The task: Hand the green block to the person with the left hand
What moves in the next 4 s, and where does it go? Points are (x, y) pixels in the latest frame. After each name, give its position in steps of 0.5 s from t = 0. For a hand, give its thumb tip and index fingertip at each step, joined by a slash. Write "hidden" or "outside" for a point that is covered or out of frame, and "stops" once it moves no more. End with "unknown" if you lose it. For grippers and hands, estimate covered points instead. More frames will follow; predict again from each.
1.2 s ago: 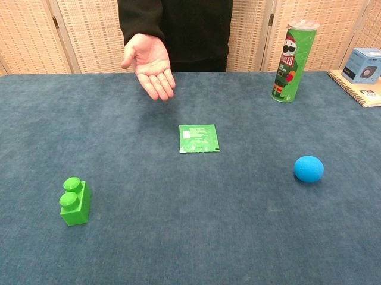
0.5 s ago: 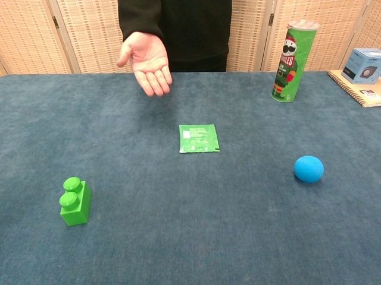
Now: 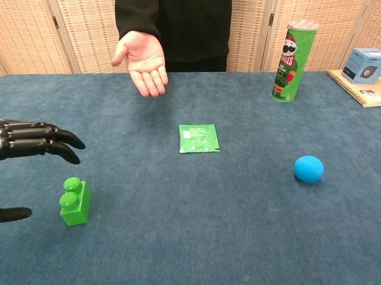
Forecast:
green toy block: (76, 202) (76, 202) (66, 208) (61, 135) (101, 32) (143, 47) (149, 61) (135, 61) (123, 64)
left robot hand: (31, 213)/(79, 162) (61, 212)/(99, 185) (67, 226)/(79, 205) (70, 153)/(74, 131) (118, 43)/(115, 18) (153, 62)/(160, 28) (142, 82)/(160, 22) (123, 75)/(133, 0) outside
human hand: (113, 64)/(146, 96) (113, 68)/(145, 99) (110, 69)/(142, 102) (101, 75)/(132, 107) (95, 76)/(129, 106) (103, 77)/(138, 97) (109, 76)/(141, 90) (105, 66)/(132, 83) (102, 64)/(124, 80)

